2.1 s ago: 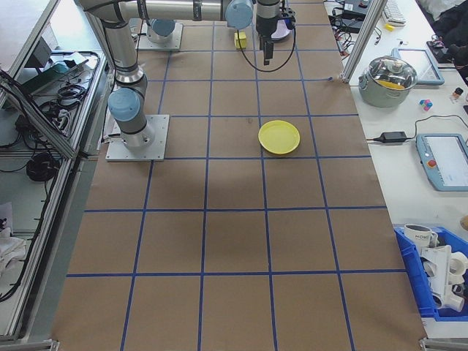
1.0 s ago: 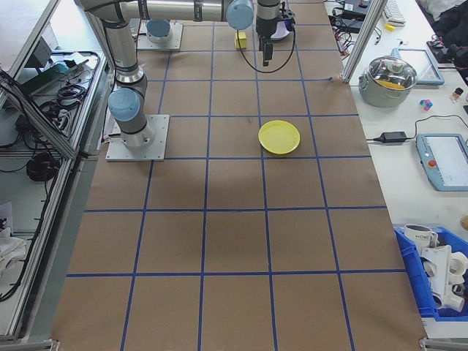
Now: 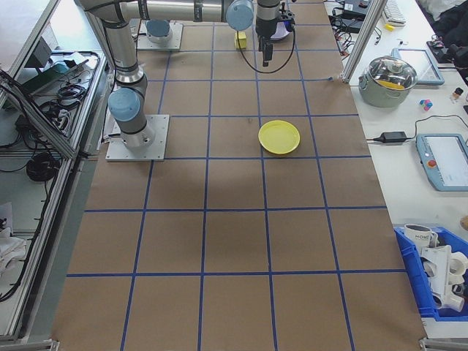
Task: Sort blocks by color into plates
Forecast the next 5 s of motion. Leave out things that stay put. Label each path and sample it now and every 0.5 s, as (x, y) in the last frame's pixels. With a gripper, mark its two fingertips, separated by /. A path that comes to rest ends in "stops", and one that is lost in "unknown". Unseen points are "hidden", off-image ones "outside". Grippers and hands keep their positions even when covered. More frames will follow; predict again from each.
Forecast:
yellow block: (240, 40) (240, 40) (240, 40) (240, 40) (240, 40) (240, 40) (241, 42) (242, 43) (243, 45) (238, 63) (234, 78)
left gripper: outside outside outside outside outside (241, 39)/(241, 34) (242, 41)/(242, 37) (242, 44)/(243, 39) (242, 47)/(243, 42) (236, 65)/(238, 60) (232, 79)/(234, 74)

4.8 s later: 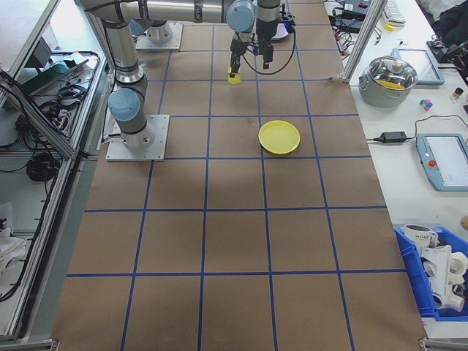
yellow block: (234, 75) (235, 84) (235, 88) stops
left gripper: (232, 77)/(234, 72) (233, 85)/(235, 80) (234, 86)/(236, 81) (235, 82)/(238, 77) outside outside outside outside outside outside outside
right gripper: (265, 69)/(271, 62) (266, 75)/(272, 68) (267, 78)/(272, 71) (266, 79)/(271, 72) (262, 77)/(267, 72) (257, 77)/(262, 72) (248, 79)/(253, 75) (244, 83)/(248, 78) (240, 87)/(244, 81) (236, 91)/(239, 85) (234, 91)/(238, 86)

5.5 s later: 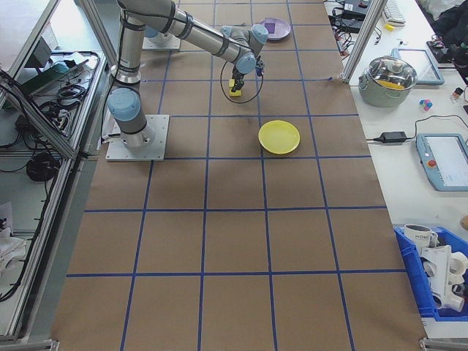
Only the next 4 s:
yellow block: (235, 88) (254, 85) (271, 89) (277, 113) (279, 123) (280, 128) (281, 133) stops
right gripper: (233, 91)/(237, 86) (252, 89)/(256, 83) (268, 93)/(272, 87) (274, 116)/(279, 110) (276, 115)/(280, 109) (275, 106)/(279, 100) (275, 98)/(279, 92) (265, 82)/(268, 76) (256, 69)/(258, 64)

